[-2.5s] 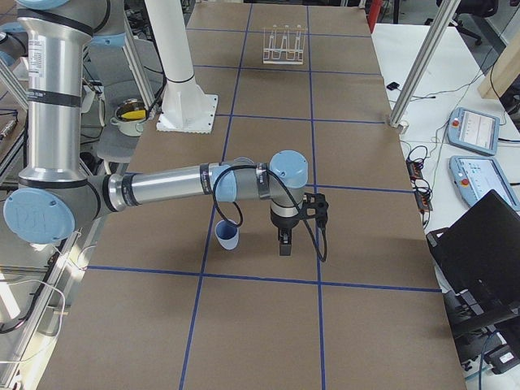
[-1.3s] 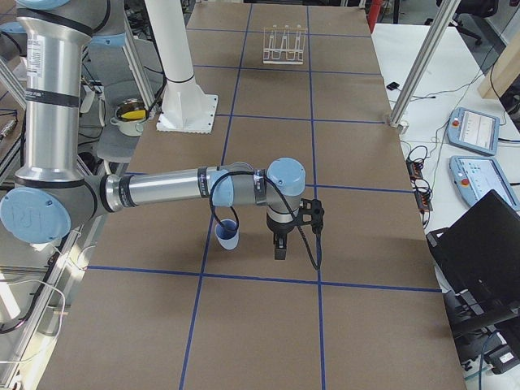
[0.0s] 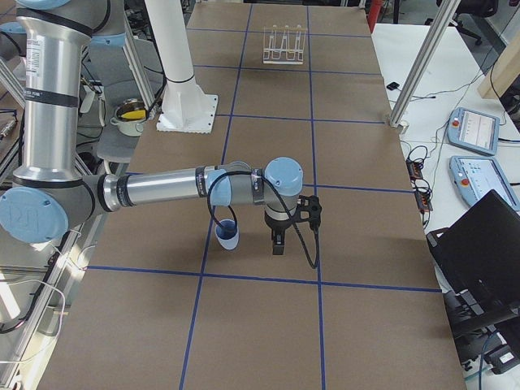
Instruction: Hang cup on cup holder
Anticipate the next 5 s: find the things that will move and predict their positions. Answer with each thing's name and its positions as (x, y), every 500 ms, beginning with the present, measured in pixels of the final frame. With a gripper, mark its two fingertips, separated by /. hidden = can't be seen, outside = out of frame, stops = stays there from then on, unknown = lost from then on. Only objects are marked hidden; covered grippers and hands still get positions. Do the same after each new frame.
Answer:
light blue cup: (227, 235) (227, 235) (227, 235) (227, 235) (227, 235) (227, 235) (227, 234) (231, 228) (236, 217) (241, 207) hidden
robot's left gripper: outside outside/(286, 0) outside/(286, 1) outside/(286, 1) outside/(287, 1) outside/(287, 1) outside/(287, 1) outside/(287, 1) outside/(287, 1) outside outside
robot's right gripper: (276, 222)/(277, 249) (257, 222)/(261, 248) (242, 221)/(243, 246) (233, 223)/(232, 248) (229, 223)/(229, 248) (227, 226)/(228, 250) (226, 228)/(226, 251) (226, 235)/(226, 245) (231, 232)/(231, 233) (243, 209)/(243, 210) (274, 164)/(274, 165)

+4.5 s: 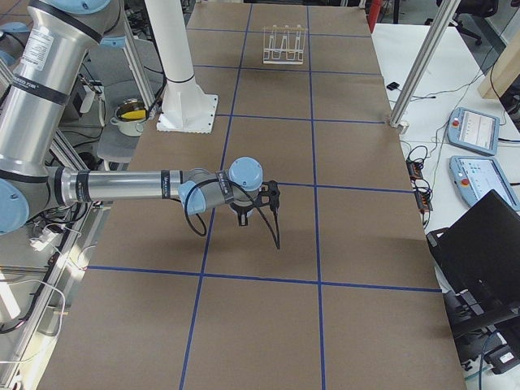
light blue cup: (241, 207) hidden hidden hidden hidden hidden hidden hidden (287, 28) (283, 27) (279, 27)
robot's left gripper: outside outside (306, 6)/(309, 8) (305, 19)/(308, 19) (308, 28)/(312, 23) (306, 37)/(310, 31) (305, 38)/(309, 30) (301, 36)/(308, 26) (295, 34)/(305, 17) (289, 30)/(301, 12) (281, 32)/(294, 14)
robot's right gripper: (241, 212)/(242, 213) (271, 168)/(271, 170) (294, 117)/(294, 119) (291, 95)/(291, 97) (290, 94)/(290, 96) (300, 85)/(300, 86) (300, 67)/(300, 68) (286, 52)/(285, 53) (280, 38)/(280, 39) (278, 34)/(277, 35) (274, 36)/(273, 37)

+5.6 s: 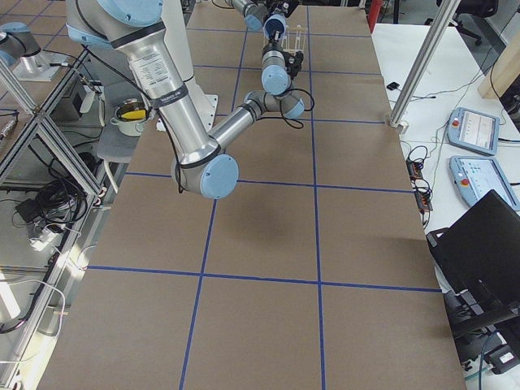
light blue cup: (275, 26) (270, 24) (266, 23) (265, 22) (264, 22) (265, 22) (266, 21) (275, 17) (287, 12) (301, 9) (316, 7)
robot's left gripper: (272, 32)/(285, 14) (268, 31)/(280, 13) (262, 31)/(276, 14) (263, 26)/(278, 8) (263, 27)/(278, 9) (262, 27)/(276, 10) (262, 26)/(274, 12) (261, 24)/(273, 11) (273, 17)/(284, 2) (299, 11)/outside (315, 9)/outside
robot's right gripper: (271, 37)/(271, 38) (266, 35)/(266, 36) (262, 34)/(262, 35) (261, 34)/(260, 35) (261, 33)/(261, 34) (262, 33)/(262, 34) (263, 30)/(261, 38) (266, 28)/(260, 49) (278, 38)/(273, 61) (306, 77)/(307, 101) (321, 122)/(324, 147)

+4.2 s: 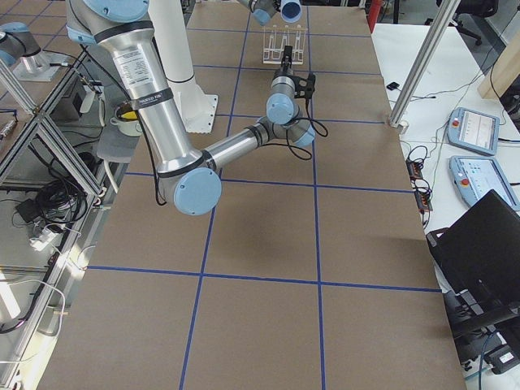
light blue cup: (291, 10) (307, 8) (322, 6) (320, 7) (312, 10) (306, 13) (303, 19) (300, 25) (299, 31) (297, 36) (297, 38)
robot's left gripper: (284, 12)/outside (306, 12)/outside (320, 5)/outside (323, 3)/(325, 3) (312, 2)/(312, 6) (305, 4)/(305, 11) (301, 12)/(301, 19) (302, 18)/(301, 25) (302, 21)/(301, 28) (299, 27)/(299, 34) (300, 31)/(299, 37)
robot's right gripper: (288, 49)/(284, 72) (314, 93)/(316, 118) (326, 139)/(330, 164) (340, 176)/(349, 202) (334, 214)/(347, 239) (324, 216)/(337, 241) (310, 208)/(322, 233) (306, 209)/(318, 235) stops

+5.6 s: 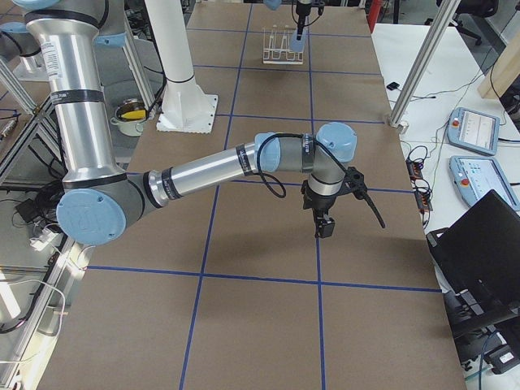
robot's left gripper: (299, 34)/(298, 41) (300, 34)/(299, 42) (303, 28)/(301, 36) (313, 7)/(310, 15) outside outside outside stops
robot's right gripper: (307, 209)/(318, 235) (306, 208)/(318, 233) (309, 204)/(321, 229) (316, 198)/(329, 222) (314, 200)/(328, 225) (308, 207)/(319, 233) (301, 215)/(312, 241) (291, 224)/(300, 251) (282, 226)/(290, 253) stops

